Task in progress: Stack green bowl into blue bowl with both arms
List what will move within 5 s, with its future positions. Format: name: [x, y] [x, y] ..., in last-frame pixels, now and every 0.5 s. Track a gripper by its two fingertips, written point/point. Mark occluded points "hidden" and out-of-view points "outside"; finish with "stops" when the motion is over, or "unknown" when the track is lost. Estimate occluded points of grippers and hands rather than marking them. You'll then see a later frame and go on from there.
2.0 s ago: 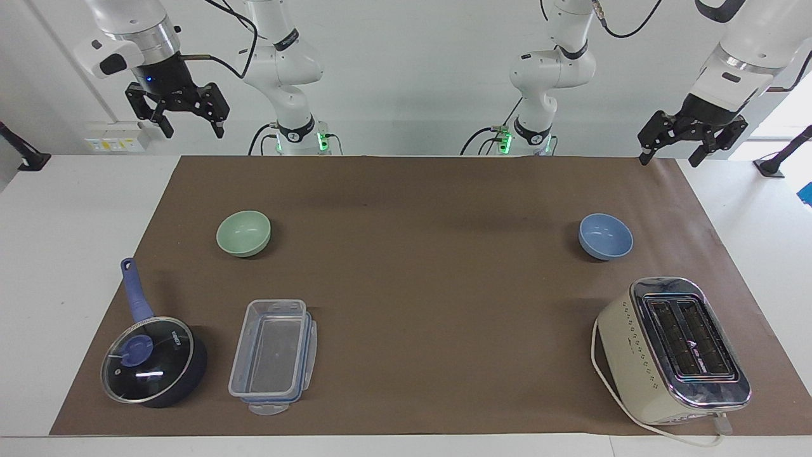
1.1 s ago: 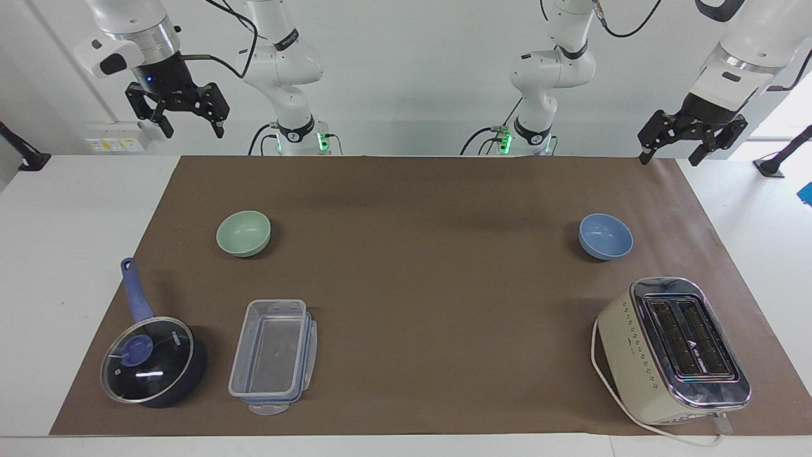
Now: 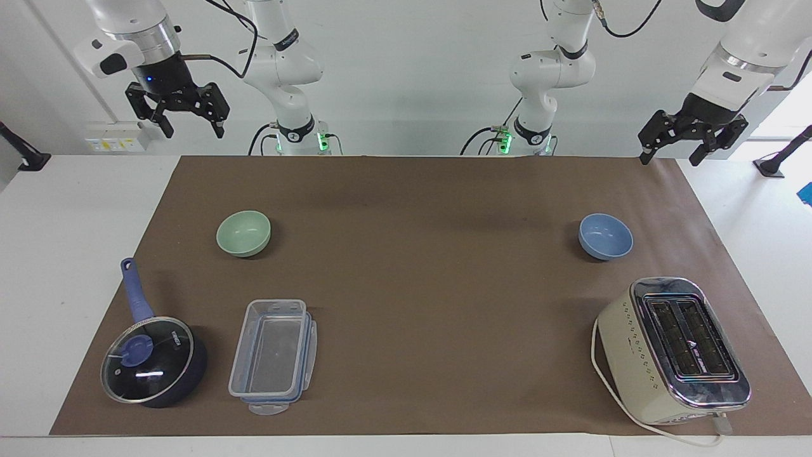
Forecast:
blue bowl: [605, 236] [605, 236] [605, 236] [605, 236] [605, 236] [605, 236] [605, 236] [605, 236] [602, 234] [555, 233] [474, 227]
robot's left gripper: [647, 161]/[693, 162] [649, 166]/[695, 166] [647, 177]/[691, 177] [653, 192]/[695, 193] [648, 212]/[686, 217] [636, 234]/[668, 239] [618, 247]/[645, 251] [623, 250]/[631, 251] [623, 243]/[625, 243] [579, 242]/[581, 242] [492, 236]/[494, 236]

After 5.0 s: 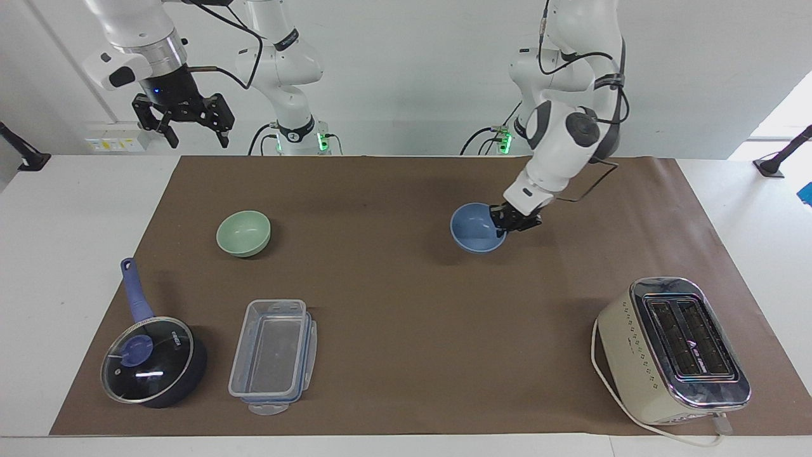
green bowl: [244, 234] [244, 234] [244, 234] [244, 234] [244, 234] [245, 232] [242, 225] [266, 216] [325, 205] [361, 200] [386, 205]
blue bowl: [478, 227] [401, 220] [388, 222] stops
robot's left gripper: [498, 236]/[499, 237] [419, 228]/[420, 228] [406, 231]/[420, 234] [448, 220]/[482, 224] [559, 210]/[600, 215] [613, 177]/[659, 181] [615, 172]/[661, 176] stops
robot's right gripper: [177, 145]/[224, 145] [183, 166]/[228, 165] [194, 212]/[234, 208] [202, 235]/[238, 229] [205, 237]/[238, 230] [219, 239]/[232, 236] [216, 234]/[218, 234] [235, 226]/[237, 226] [304, 213]/[306, 212] [355, 212]/[357, 211] [369, 219]/[371, 218]

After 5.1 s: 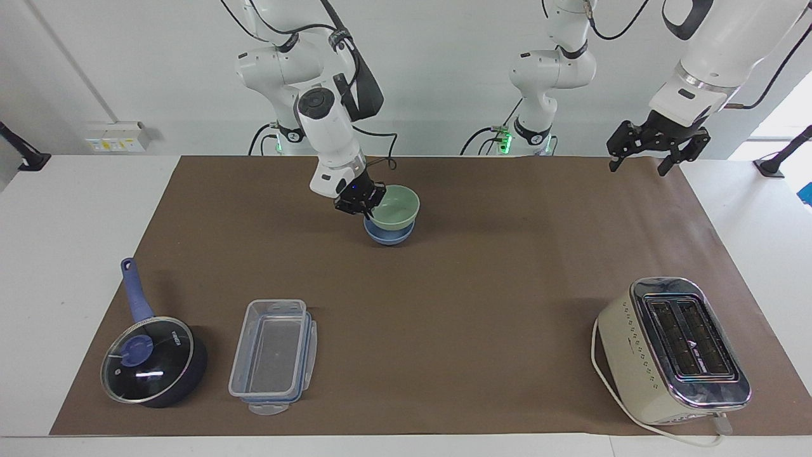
robot's right gripper: [368, 219]/[369, 219] [366, 220]/[368, 220] [366, 221]/[368, 221] [367, 225]/[370, 224] [361, 227]/[377, 221] [318, 222]/[353, 213] [295, 203]/[335, 203] [264, 174]/[307, 175] [211, 140]/[254, 145] [181, 135]/[224, 138] [173, 137]/[220, 141]

